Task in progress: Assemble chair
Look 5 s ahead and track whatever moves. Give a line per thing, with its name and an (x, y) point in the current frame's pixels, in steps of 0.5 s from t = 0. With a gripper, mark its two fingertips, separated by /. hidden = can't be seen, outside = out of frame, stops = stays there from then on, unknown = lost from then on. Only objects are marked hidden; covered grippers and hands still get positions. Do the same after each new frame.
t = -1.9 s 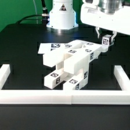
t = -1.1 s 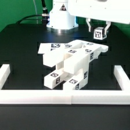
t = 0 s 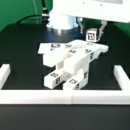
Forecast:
white cube-shaped chair nut: (93, 36) (87, 40) (84, 41) (82, 42) (82, 43) (82, 45) (82, 46) (82, 46) (82, 46) (83, 46) (85, 46)
gripper: (87, 33)/(97, 35) (81, 38)/(92, 40) (78, 38)/(89, 40) (76, 40)/(86, 41) (76, 42)/(86, 43) (76, 43)/(87, 45) (76, 44)/(87, 46) (76, 44)/(87, 46) (76, 44)/(87, 46) (77, 44)/(86, 46) (78, 43)/(86, 47)

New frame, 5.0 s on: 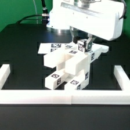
gripper: (78, 43)/(86, 47) (79, 43)/(85, 47) (79, 42)/(86, 49) (76, 41)/(92, 49) (76, 43)/(99, 49) (74, 45)/(98, 47) (71, 46)/(95, 46) (78, 46)/(89, 46) (79, 45)/(89, 47) (80, 44)/(88, 48) (82, 44)/(86, 48)

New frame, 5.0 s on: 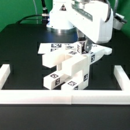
gripper: (82, 44)/(86, 48) (82, 43)/(88, 50) (79, 42)/(93, 51) (75, 43)/(95, 49) (73, 44)/(96, 48) (71, 46)/(95, 47) (75, 46)/(90, 46) (77, 46)/(87, 47) (77, 45)/(87, 48) (79, 45)/(86, 48) (81, 45)/(85, 49)

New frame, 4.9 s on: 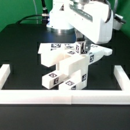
white cube-shaped chair nut: (82, 48) (82, 49) (82, 49) (82, 49) (82, 49) (82, 49) (81, 49) (79, 49) (79, 49) (80, 49) (80, 49)
gripper: (81, 45)/(85, 49) (79, 43)/(87, 50) (75, 43)/(93, 50) (72, 44)/(94, 49) (70, 46)/(94, 48) (70, 46)/(92, 47) (76, 47)/(86, 47) (75, 46)/(84, 48) (76, 46)/(84, 49) (78, 45)/(83, 49) (76, 44)/(86, 51)

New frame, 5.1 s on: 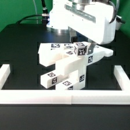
white cube-shaped chair nut: (80, 50) (80, 50) (80, 50) (80, 49) (79, 49) (77, 50) stops
gripper: (74, 43)/(88, 51) (70, 44)/(91, 50) (68, 46)/(92, 49) (67, 47)/(90, 47) (72, 47)/(83, 47) (72, 47)/(82, 48) (73, 46)/(82, 49) (75, 46)/(82, 49) (70, 44)/(87, 51) (66, 45)/(89, 50) (64, 47)/(88, 49)

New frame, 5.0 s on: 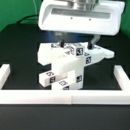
white cube-shaped chair nut: (77, 50) (77, 50) (77, 50) (76, 50) (76, 50) (77, 50) (75, 51) stops
gripper: (64, 47)/(88, 49) (64, 48)/(87, 48) (70, 48)/(81, 48) (71, 47)/(81, 49) (72, 46)/(81, 49) (75, 46)/(81, 50) (70, 44)/(86, 52) (66, 45)/(89, 51) (63, 47)/(87, 49) (62, 49)/(85, 48) (68, 49)/(79, 48)

